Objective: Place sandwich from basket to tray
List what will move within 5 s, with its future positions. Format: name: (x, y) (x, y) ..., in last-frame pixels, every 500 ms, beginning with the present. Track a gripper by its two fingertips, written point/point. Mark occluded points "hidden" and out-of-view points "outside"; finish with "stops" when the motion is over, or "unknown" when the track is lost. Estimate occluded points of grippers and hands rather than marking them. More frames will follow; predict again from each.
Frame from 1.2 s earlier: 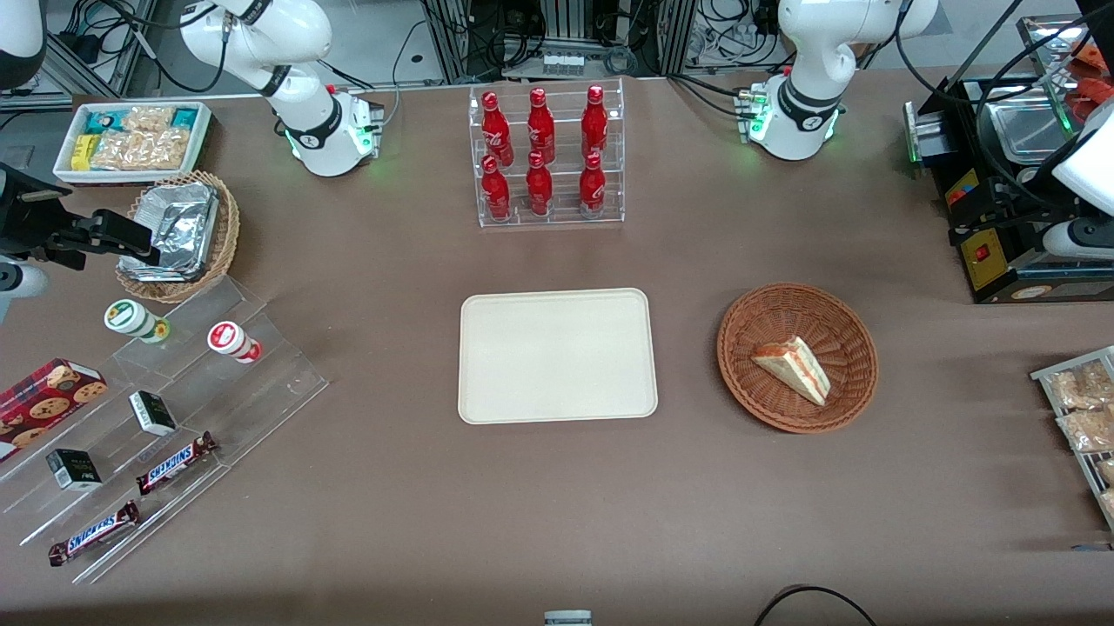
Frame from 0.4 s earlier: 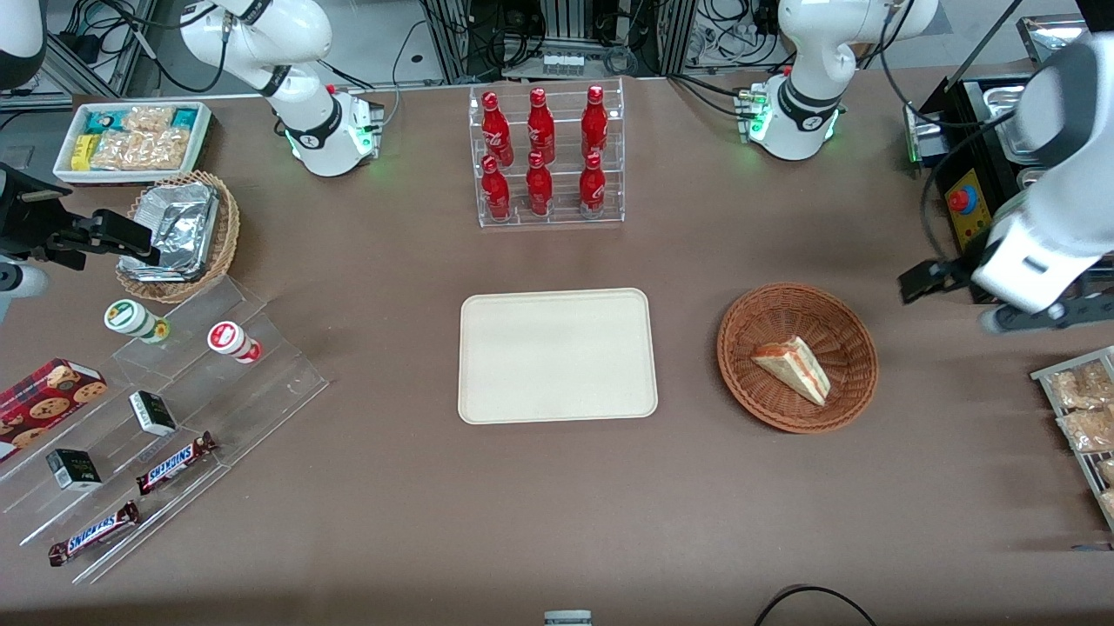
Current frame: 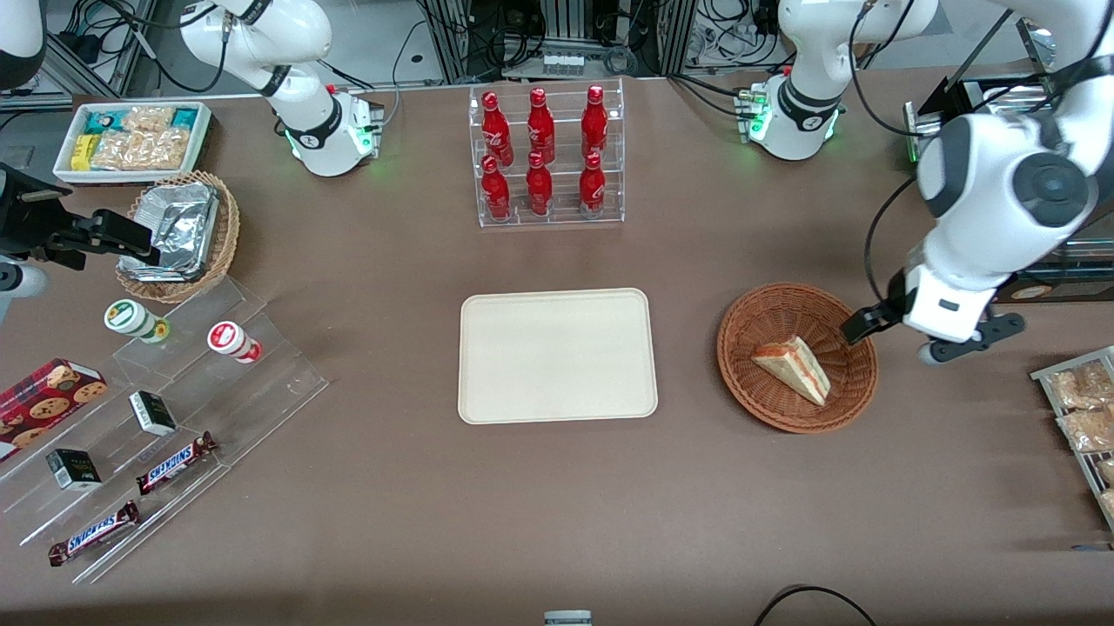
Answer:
triangular sandwich: (792, 367) (792, 367) (792, 367) (797, 370) (773, 368) (689, 356) (602, 351) (559, 338) stops
gripper: (850, 340)/(900, 319) (799, 365)/(830, 332) (779, 377)/(806, 343) (785, 374)/(796, 361) (790, 355)/(797, 348) (673, 331)/(682, 327) (585, 327)/(595, 324) (551, 319)/(560, 319) (553, 329)/(562, 329) (532, 333)/(571, 333) (581, 344)/(634, 329)

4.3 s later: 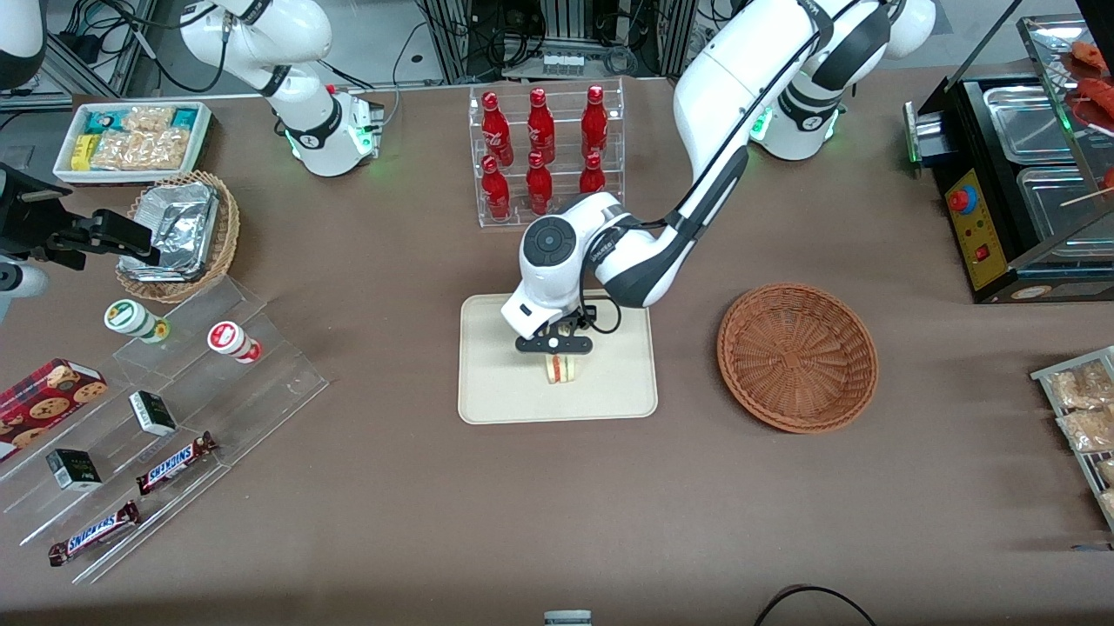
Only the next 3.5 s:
gripper: (546, 331)/(568, 331) (538, 328)/(588, 323) (646, 354)/(700, 330) (784, 333)/(846, 306) (864, 293)/(934, 280) (924, 242)/(997, 238) (931, 251)/(1005, 248) (935, 264)/(1010, 265)

